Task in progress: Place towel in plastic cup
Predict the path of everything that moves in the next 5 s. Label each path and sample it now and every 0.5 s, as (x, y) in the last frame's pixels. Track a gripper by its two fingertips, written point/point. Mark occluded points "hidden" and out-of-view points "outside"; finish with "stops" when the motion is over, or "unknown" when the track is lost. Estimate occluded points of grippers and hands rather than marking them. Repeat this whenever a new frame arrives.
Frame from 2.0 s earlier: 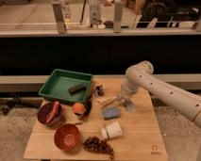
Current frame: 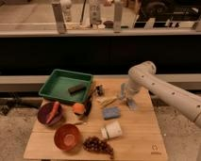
light blue towel: (129, 102) (131, 101) (128, 98) (127, 95) (127, 93) (128, 90) (129, 87) (130, 84) (130, 82) (131, 81) (132, 84)
robot's right gripper: (128, 95)/(127, 93) (129, 94)/(128, 92) (127, 90)/(126, 89) (127, 88)/(126, 86) (127, 86)/(126, 84) (129, 82)/(128, 80) (129, 79)/(128, 77) (129, 76)/(128, 74) (129, 75)/(128, 73) (130, 74)/(129, 72) (134, 81)/(128, 70)

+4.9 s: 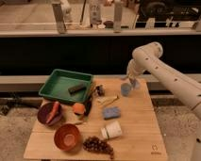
light blue towel: (132, 83) (131, 88) (130, 90) (129, 92) (132, 100) (133, 101) stops
robot's right gripper: (133, 80)/(128, 70) (136, 87)/(128, 70) (132, 92)/(123, 76) stops

